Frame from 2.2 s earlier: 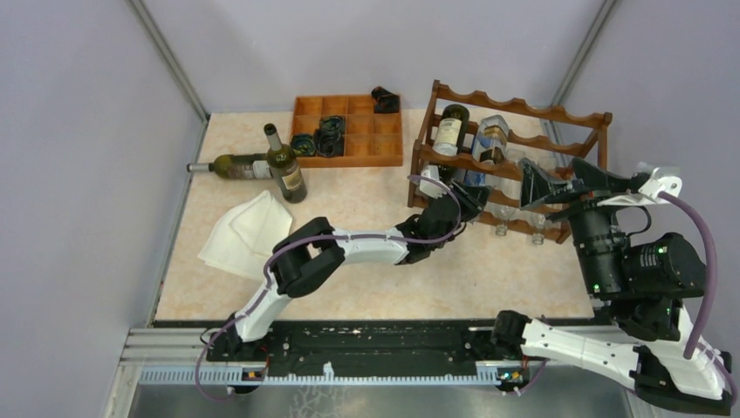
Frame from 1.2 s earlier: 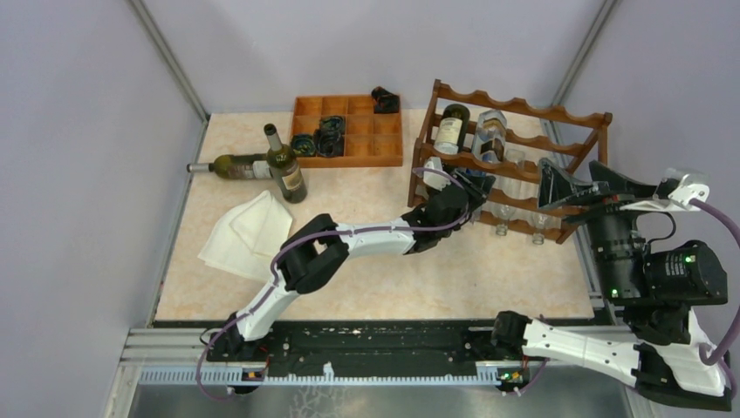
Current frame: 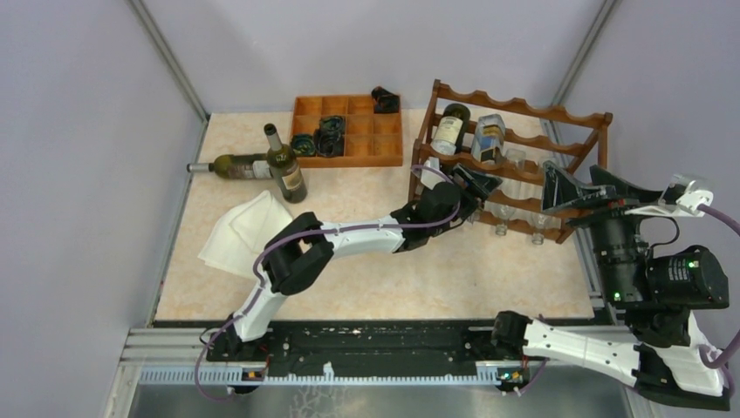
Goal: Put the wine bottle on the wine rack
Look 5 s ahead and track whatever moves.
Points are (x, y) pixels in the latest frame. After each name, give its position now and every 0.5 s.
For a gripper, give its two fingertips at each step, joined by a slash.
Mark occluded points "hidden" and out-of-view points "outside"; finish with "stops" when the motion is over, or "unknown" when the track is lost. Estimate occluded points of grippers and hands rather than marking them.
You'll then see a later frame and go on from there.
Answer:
robot's left gripper: (480, 196)/(497, 178) (472, 209)/(489, 192) (470, 209)/(486, 194) (471, 209)/(482, 199) (460, 218)/(480, 200) (456, 227)/(479, 213) (405, 219)/(425, 233) (324, 184)/(348, 196) (285, 165)/(315, 172) (281, 177)/(310, 183) (281, 177)/(311, 182)
robot's right gripper: (548, 160)/(593, 164) (543, 162)/(587, 165) (541, 162)/(585, 166) (541, 163)/(585, 166) (542, 165)/(585, 169) (534, 169)/(579, 170) (468, 198)/(511, 177) (383, 225)/(413, 194) (354, 182)/(388, 161) (332, 36)/(366, 33) (312, 47)/(347, 41)

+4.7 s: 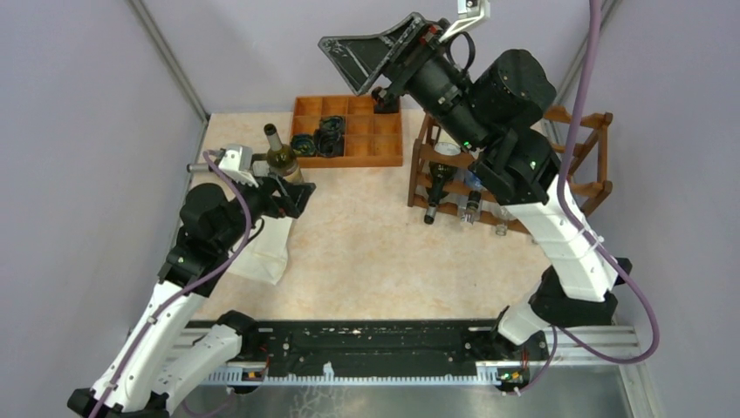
green wine bottle with tan label: (286, 169) (286, 169) (286, 169) (286, 168) (288, 165) (303, 187) (331, 227) (353, 251) (362, 249) (366, 245) (368, 247)
robot's left gripper: (283, 178)/(312, 183) (275, 167)/(307, 172) (252, 166)/(282, 162) (259, 153)/(285, 154) (269, 132)/(287, 134) (280, 131)/(288, 133) (304, 169)/(308, 172) (337, 209)/(338, 212) (340, 205)/(342, 208) stops
robot's right gripper: (321, 40)/(355, 38) (327, 126)/(365, 104) (381, 203)/(412, 180) (380, 215)/(407, 192) (383, 217)/(410, 196) (380, 222)/(407, 200) (375, 243)/(392, 212) (362, 266)/(375, 237) (358, 269)/(374, 242) (366, 274)/(378, 249) (370, 275)/(381, 251)

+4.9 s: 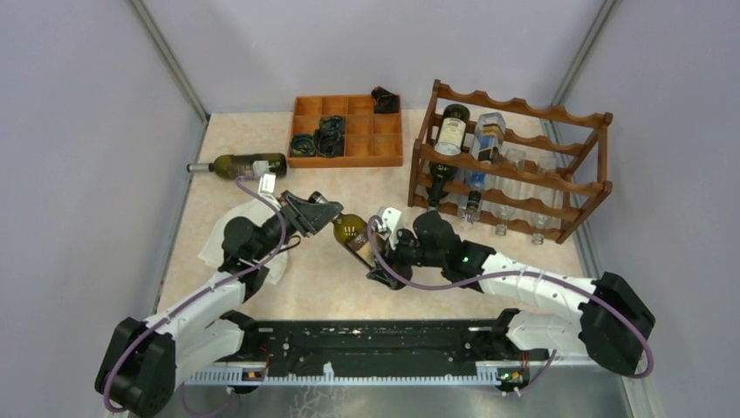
green wine bottle with tan label: (367, 246) (380, 253) (389, 269) (399, 280) (406, 284) (407, 282) (407, 282) (407, 282) (401, 270) (395, 257) (398, 258)
robot's left gripper: (338, 203)/(341, 204) (324, 203)/(337, 210) (317, 198)/(329, 214) (366, 266)/(366, 268) (381, 290)/(379, 292) (380, 296)/(379, 300) (378, 299)/(378, 302) (378, 299)/(378, 300) (362, 290)/(362, 290) stops
robot's right gripper: (368, 274)/(379, 250) (384, 280)/(394, 254) (414, 296)/(418, 267) (431, 298)/(427, 267) (435, 295)/(429, 264) (438, 294)/(432, 264) (438, 294)/(432, 264) (438, 295)/(433, 265) (426, 286)/(426, 244) (430, 190)/(460, 160) (459, 168)/(492, 150)

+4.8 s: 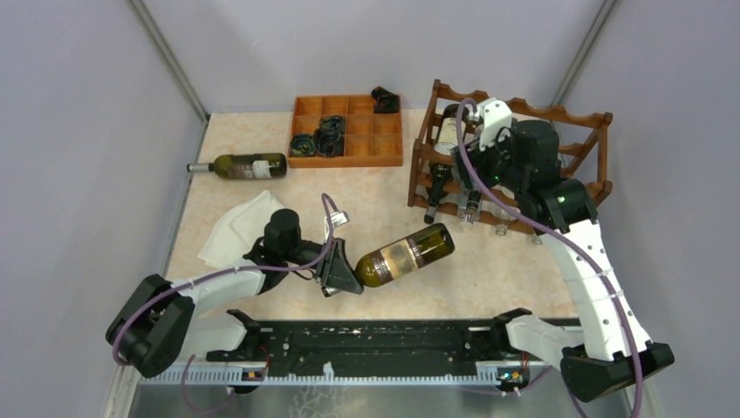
green wine bottle with tan label: (398, 257) (398, 259) (398, 261) (397, 260) (398, 255) (403, 243) (419, 226) (443, 215) (458, 201) (472, 186) (484, 171)
dark wine bottle with white label: (445, 154) (445, 154) (444, 152) (440, 145) (436, 138) (434, 130) stops
wooden wine rack: (508, 161) (508, 161) (507, 160) (502, 157) (497, 153) (493, 149) stops
clear bottle with blue label: (482, 158) (482, 158) (481, 157) (475, 154) (471, 149) stops
robot's left gripper: (363, 289)/(362, 291) (364, 287)/(363, 290) (362, 291)/(361, 293) (362, 290)/(362, 293) (363, 288)/(363, 290) (369, 275)/(370, 278) (392, 260)/(394, 262) (419, 248)/(424, 251) (434, 235)/(441, 238) (448, 220)/(455, 223) (462, 199)/(470, 202)
robot's right gripper: (453, 170)/(486, 152) (453, 170)/(478, 151) (459, 167)/(467, 159) (453, 163)/(460, 156) (441, 147)/(449, 141) (426, 139)/(445, 127) (429, 138)/(465, 118) (443, 154)/(481, 134) (458, 149)/(501, 132) (477, 143)/(523, 130) (484, 144)/(532, 134)

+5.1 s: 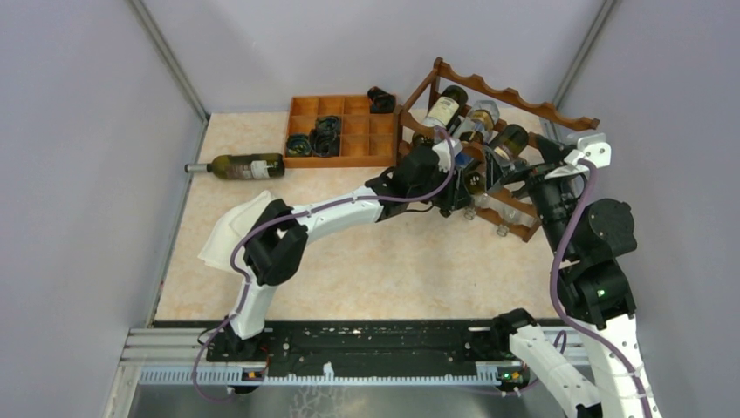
green wine bottle with tan label: (487, 167) (491, 164) (495, 161) (499, 158) (501, 154) stops
robot's left gripper: (464, 196)/(472, 199) (472, 190)/(481, 192) (478, 189)/(486, 190) (478, 188)/(487, 190) (479, 185)/(488, 187) (481, 185)/(490, 186) (484, 185)/(492, 186) (485, 184)/(494, 184) (485, 183)/(495, 183) (484, 179)/(500, 180) (474, 173)/(492, 174)
robot's right gripper: (486, 144)/(535, 134) (492, 144)/(540, 137) (495, 124)/(541, 127) (507, 123)/(538, 145) (513, 132)/(536, 158) (510, 127)/(532, 152) (507, 124)/(531, 145) (503, 128)/(527, 148) (504, 122)/(528, 143) (507, 114)/(531, 136) (507, 111)/(531, 132)

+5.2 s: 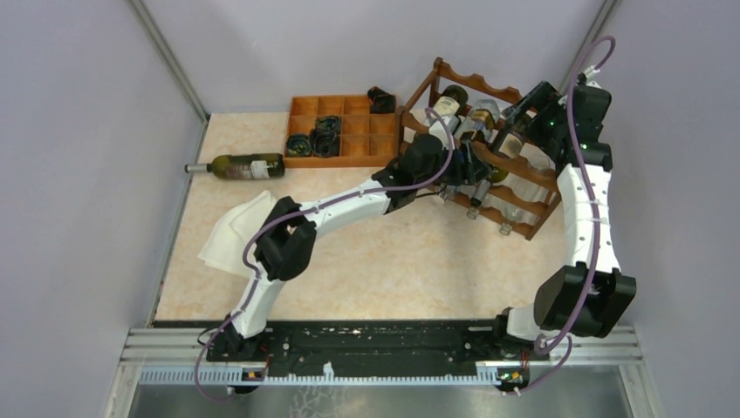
robot's left gripper: (472, 169)/(490, 170) (452, 186)/(461, 191) (449, 236)/(449, 236) (475, 218)/(475, 218) (487, 200)/(487, 201) (451, 216)/(457, 222) (318, 184)/(342, 184) (266, 192)/(278, 171) (238, 180)/(250, 153) (239, 179)/(250, 152) (245, 175)/(252, 152)
robot's right gripper: (504, 112)/(528, 133) (487, 125)/(512, 134) (475, 150)/(502, 154) (485, 150)/(515, 158) (485, 152)/(517, 161) (480, 155)/(511, 160) (453, 166)/(476, 160) (437, 175)/(456, 164) (435, 179)/(452, 170) stops

